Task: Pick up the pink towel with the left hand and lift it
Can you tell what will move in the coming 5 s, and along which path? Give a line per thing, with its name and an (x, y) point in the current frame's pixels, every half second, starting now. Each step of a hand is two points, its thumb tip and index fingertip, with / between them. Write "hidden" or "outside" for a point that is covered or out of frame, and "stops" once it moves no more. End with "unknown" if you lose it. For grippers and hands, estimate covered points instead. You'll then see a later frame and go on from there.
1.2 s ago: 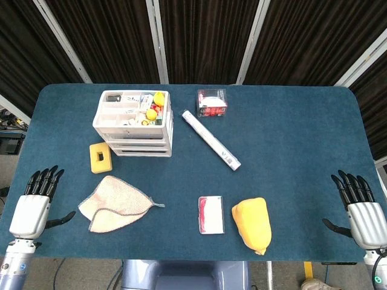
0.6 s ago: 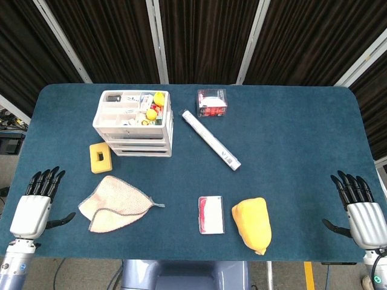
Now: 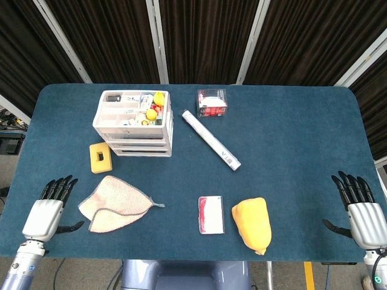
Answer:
pink towel: (115, 205) (115, 205) (115, 205) (118, 204) (121, 203) (124, 204) (120, 200) (117, 183) (93, 172) (90, 170) (96, 169)
left robot hand: (84, 222)/(78, 179) (99, 233)/(102, 192) (108, 236)/(112, 196) (112, 228)/(115, 188) (116, 220)/(116, 188) (120, 214)/(117, 195) (116, 204)/(112, 198) (108, 190)/(100, 187) (85, 179)/(75, 182) (82, 177)/(71, 181) (88, 176)/(77, 179)

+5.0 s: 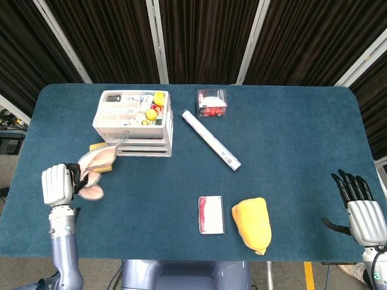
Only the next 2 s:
pink towel: (96, 169) (97, 167) (97, 167) (96, 168) (104, 174)
left robot hand: (88, 176)/(77, 179) (90, 175)/(79, 178) (90, 175)/(79, 178) (88, 175)/(78, 179) (101, 184)/(86, 161)

